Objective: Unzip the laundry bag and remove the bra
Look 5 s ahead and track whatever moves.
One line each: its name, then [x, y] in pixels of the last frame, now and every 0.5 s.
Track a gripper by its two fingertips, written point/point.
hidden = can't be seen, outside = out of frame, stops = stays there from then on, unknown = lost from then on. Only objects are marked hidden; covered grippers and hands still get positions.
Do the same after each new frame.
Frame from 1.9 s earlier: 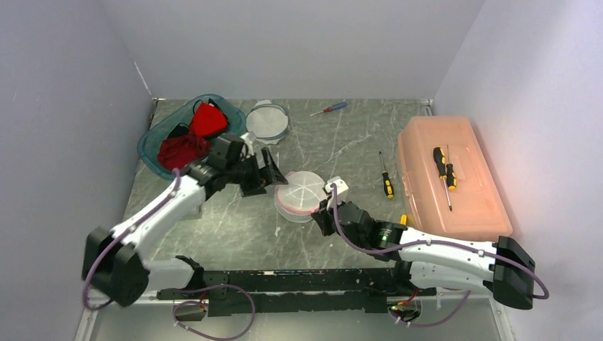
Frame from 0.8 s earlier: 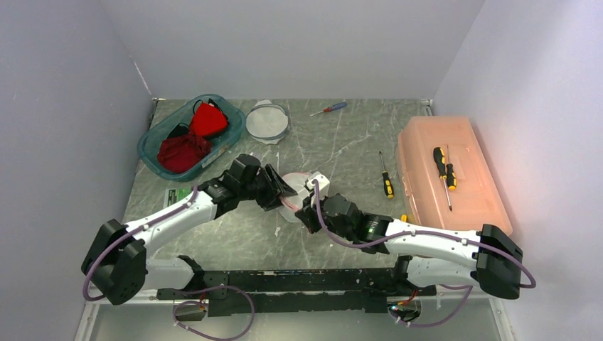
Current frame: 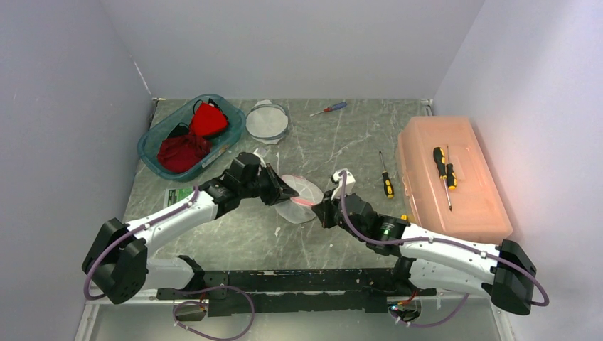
white mesh laundry bag with pink zipper: [299, 199] [300, 199] [301, 199] [308, 196] [314, 194] [312, 195] [313, 196] [313, 196] [310, 195] [308, 195] [306, 197]
robot's left gripper: [296, 193]/[296, 193] [293, 191]/[293, 191] [294, 190]/[294, 190] [307, 173]/[314, 170] [272, 188]/[291, 179] [292, 207]/[310, 195] [300, 198]/[307, 193] [301, 193]/[301, 193] [297, 189]/[297, 189] [292, 188]/[292, 188] [288, 192]/[299, 185]
robot's right gripper: [314, 206]/[315, 206] [322, 210]/[322, 210] [323, 211]/[324, 211] [321, 204]/[321, 204] [314, 211]/[315, 211] [310, 209]/[310, 209] [310, 213]/[310, 213] [317, 217]/[317, 217] [328, 211]/[328, 211] [331, 212]/[331, 212] [325, 216]/[340, 212]

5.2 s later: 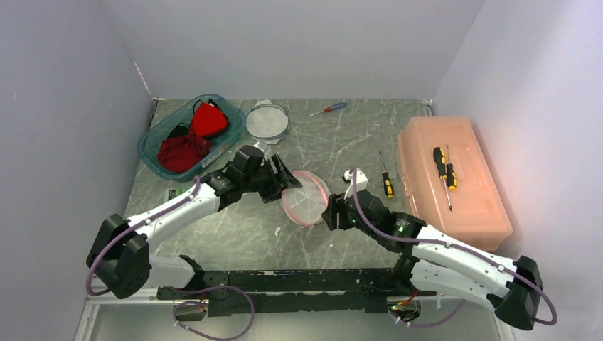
white mesh laundry bag with pink zipper: [305, 198] [300, 200] [298, 202] [299, 200] [302, 208] [304, 218] [305, 218] [304, 214] [295, 196] [293, 196] [287, 202]
robot's left gripper: [286, 194]/[301, 185] [270, 189]/[290, 184] [270, 185]/[291, 183] [273, 194]/[290, 193] [270, 179]/[288, 184] [283, 188]/[295, 197] [278, 190]/[290, 201] [290, 193]/[290, 193] [279, 181]/[279, 181] [281, 197]/[281, 197] [267, 201]/[267, 201]
robot's right gripper: [323, 213]/[339, 208] [323, 209]/[340, 207] [312, 211]/[328, 217] [312, 212]/[313, 212] [321, 218]/[321, 218] [324, 223]/[325, 222] [324, 223]/[325, 223] [325, 221]/[325, 221] [316, 175]/[316, 175] [309, 180]/[309, 179] [309, 186]/[327, 178]

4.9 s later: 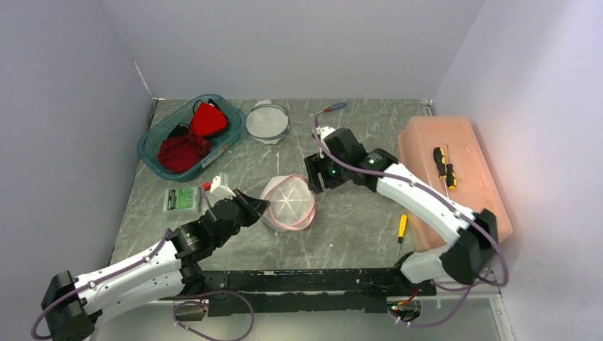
white mesh laundry bag with pink zipper: [288, 203] [278, 202] [276, 206] [275, 207] [278, 204] [285, 204] [291, 205] stops
robot's left gripper: [268, 201]/[268, 201] [253, 206]/[253, 206] [252, 215]/[252, 215] [254, 214]/[254, 214] [254, 211]/[254, 211] [256, 208]/[256, 208] [259, 204]/[259, 204] [263, 203]/[263, 203] stops
robot's right gripper: [309, 187]/[328, 179] [285, 217]/[300, 203] [269, 214]/[284, 198] [274, 214]/[279, 209] [282, 209]/[282, 209] [303, 206]/[303, 206] [325, 196]/[336, 194] [300, 207]/[318, 196] [288, 242]/[303, 223] [296, 232]/[306, 223] [306, 210]/[312, 206]

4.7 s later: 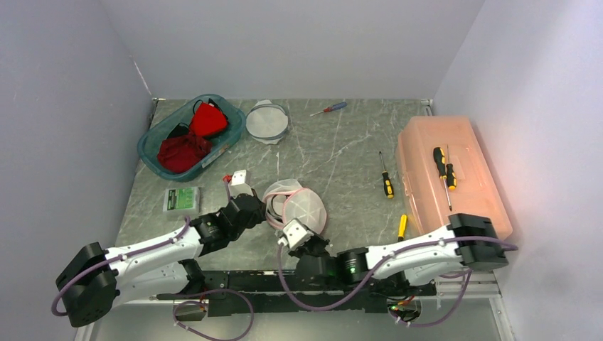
white mesh laundry bag with pink zipper: [294, 207] [294, 207] [291, 206] [287, 204] [295, 197] [304, 193] [308, 197] [307, 198] [306, 200] stops
robot's left gripper: [265, 204]/[265, 204] [266, 204]/[266, 204] [266, 205]/[266, 205] [265, 205]/[265, 205] [264, 203]/[264, 203] [263, 202]/[263, 202] [259, 208]/[259, 208] [260, 204]/[260, 204] [262, 211]/[262, 211] [258, 218]/[258, 218] [259, 217]/[259, 217]
robot's right gripper: [298, 227]/[302, 224] [294, 233]/[309, 216] [298, 243]/[307, 229] [306, 222]/[306, 221] [327, 183]/[327, 183] [345, 186]/[346, 186] [349, 171]/[365, 173] [290, 200]/[300, 193] [290, 227]/[298, 219] [291, 231]/[302, 219] [275, 217]/[288, 204]

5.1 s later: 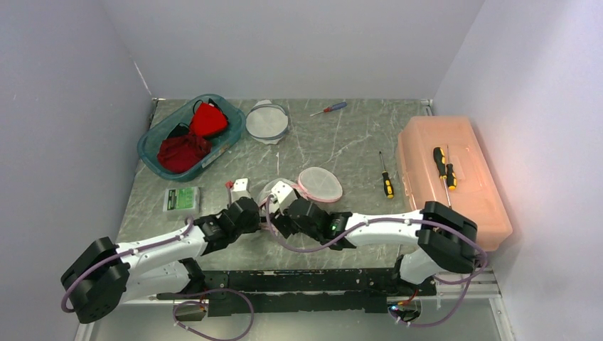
white mesh laundry bag with pink zipper: [301, 200] [301, 200] [302, 200] [304, 201] [310, 204] [314, 208] stops
white bra with black straps: [283, 206] [284, 205] [285, 206] [287, 207] [292, 208] stops
robot's left gripper: [258, 217]/[258, 217] [258, 215]/[258, 215] [260, 214]/[260, 214] [262, 211]/[262, 211] [268, 204]/[268, 204] [267, 205]/[267, 205] [272, 205]/[272, 205] [272, 207]/[272, 207] stops
robot's right gripper: [275, 221]/[288, 207] [271, 217]/[284, 202] [279, 207]/[282, 204] [280, 208]/[281, 207] [291, 217]/[292, 216] [294, 222]/[306, 209] [281, 210]/[295, 197] [281, 218]/[295, 205] [276, 216]/[292, 202] [285, 211]/[291, 206] [283, 208]/[297, 199]

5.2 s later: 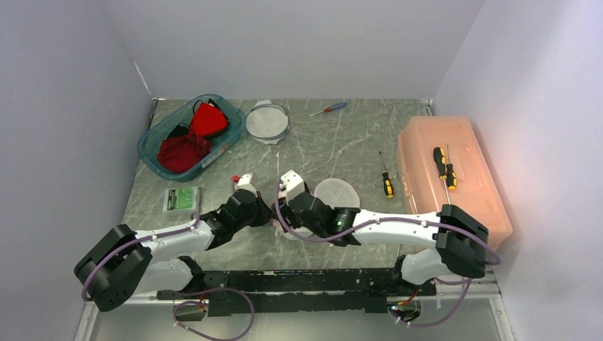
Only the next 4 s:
white bra with black straps: [295, 210] [294, 210] [294, 210] [295, 209] [295, 209] [295, 209] [295, 209] [297, 205] [301, 193]
robot's right gripper: [276, 215]/[293, 202] [279, 218]/[293, 206] [282, 215]/[298, 203] [286, 212]/[299, 203] [288, 207]/[305, 198] [287, 212]/[294, 206] [291, 203]/[291, 203] [298, 204]/[299, 204] [305, 183]/[305, 182]

